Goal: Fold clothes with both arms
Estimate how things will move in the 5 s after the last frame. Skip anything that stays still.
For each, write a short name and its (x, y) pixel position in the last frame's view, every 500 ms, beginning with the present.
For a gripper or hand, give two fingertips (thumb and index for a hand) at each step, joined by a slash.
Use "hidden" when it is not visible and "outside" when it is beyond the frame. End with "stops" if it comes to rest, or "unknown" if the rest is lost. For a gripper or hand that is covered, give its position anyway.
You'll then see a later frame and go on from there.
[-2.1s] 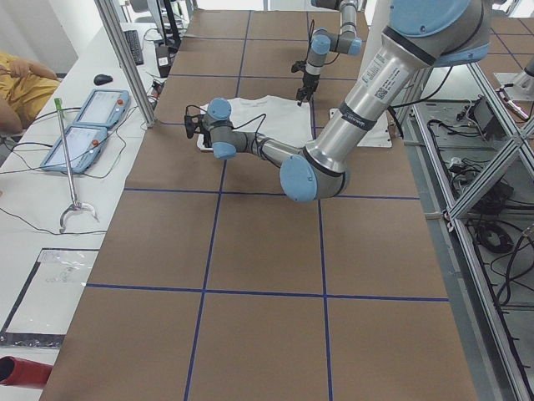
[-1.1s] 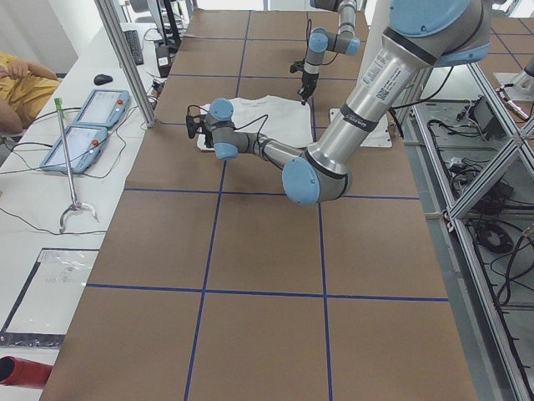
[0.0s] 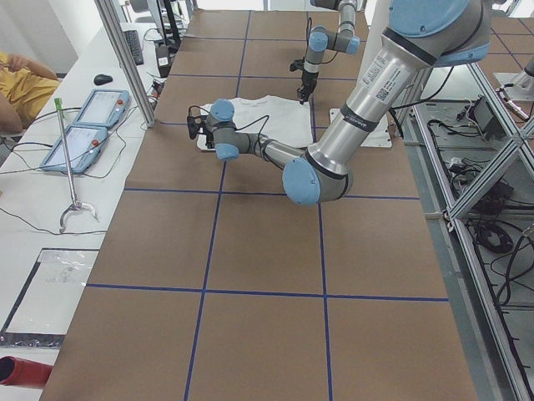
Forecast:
human hand on the left: (3, 63)/(8, 65) (5, 57)/(10, 58) (7, 51)/(12, 51) (8, 46)/(13, 43) (7, 42)/(12, 40) (4, 41)/(9, 38) (5, 47)/(10, 45) (9, 58)/(14, 57) (7, 48)/(12, 46) (5, 41)/(10, 39) (4, 40)/(9, 37)
human hand on the right: (10, 58)/(9, 68) (10, 54)/(8, 62) (11, 49)/(6, 56) (11, 45)/(5, 50) (9, 42)/(4, 47) (7, 40)/(2, 44) (8, 46)/(5, 52) (12, 57)/(11, 66) (10, 47)/(6, 54) (9, 40)/(3, 45) (8, 38)/(2, 43)
robot's left gripper: (207, 145)/(205, 134) (207, 145)/(206, 134) (207, 145)/(206, 134) (208, 144)/(206, 133) (221, 144)/(219, 133) (270, 135)/(266, 124) (305, 148)/(301, 138) (311, 147)/(309, 145) (311, 143)/(311, 143) (317, 119)/(316, 119) (283, 108)/(283, 108)
robot's right gripper: (302, 104)/(305, 102) (302, 106)/(309, 101) (303, 107)/(309, 103) (305, 105)/(306, 104) (306, 103)/(307, 102) (307, 100)/(308, 100) (308, 100)/(308, 99) (308, 99)/(308, 99) (308, 98)/(308, 98) (311, 86)/(311, 86) (283, 80)/(284, 79)

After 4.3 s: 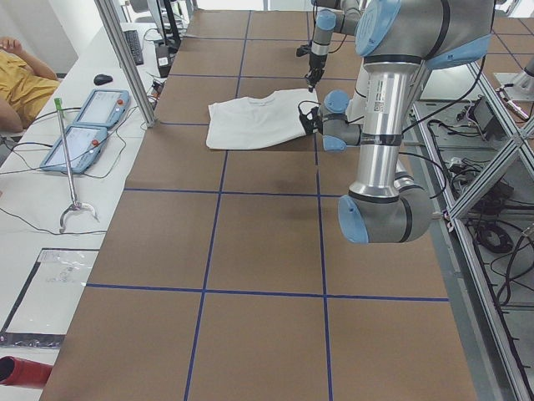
white T-shirt: (259, 120) (254, 121) (249, 122) stops
human hand on the left: (5, 42)/(11, 39) (4, 40)/(10, 38) (3, 38)/(8, 36) (5, 45)/(10, 42) (9, 58)/(14, 56) (9, 51)/(14, 49) (8, 44)/(13, 42) (9, 43)/(14, 40) (10, 46)/(14, 43) (11, 49)/(15, 45) (10, 52)/(15, 49)
human hand on the right: (9, 40)/(3, 45) (8, 39)/(3, 43) (7, 37)/(2, 42) (9, 44)/(4, 50) (12, 56)/(8, 66) (12, 49)/(8, 58) (12, 42)/(7, 49) (13, 41)/(7, 47) (13, 43)/(9, 51) (14, 46)/(10, 54) (14, 50)/(10, 58)
robot's left gripper: (315, 128)/(315, 128) (301, 107)/(301, 107) (250, 118)/(250, 118) (215, 137)/(215, 136) (205, 148)/(204, 138) (196, 172)/(200, 162) (175, 193)/(182, 183) (167, 211)/(177, 200) (177, 242)/(189, 229) (182, 256)/(200, 233) (180, 262)/(196, 238)
robot's right gripper: (310, 93)/(311, 93) (297, 78)/(298, 78) (254, 82)/(255, 82) (220, 94)/(223, 91) (203, 85)/(212, 77) (213, 58)/(218, 50) (226, 30)/(227, 21) (237, 11)/(238, 4) (250, 13)/(250, 5) (252, 23)/(250, 15) (254, 25)/(252, 16)

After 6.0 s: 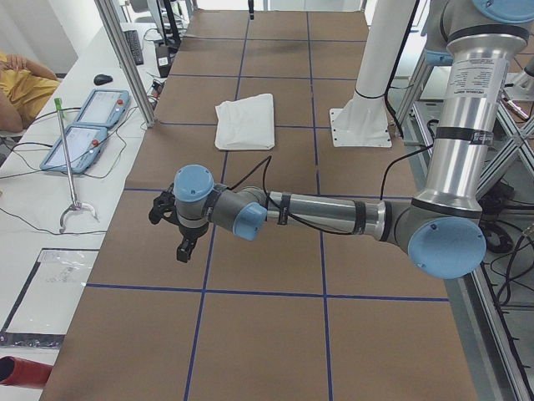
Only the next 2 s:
human hand on the left: (8, 60)/(13, 58) (8, 57)/(13, 55) (6, 54)/(11, 52) (4, 50)/(9, 48) (3, 47)/(8, 43)
human hand on the right: (12, 58)/(11, 67) (12, 55)/(10, 63) (10, 52)/(7, 59) (8, 48)/(4, 55) (7, 44)/(2, 50)
robot's left gripper: (188, 257)/(201, 232) (198, 265)/(209, 239) (212, 290)/(219, 262) (211, 284)/(217, 256) (207, 274)/(214, 247)

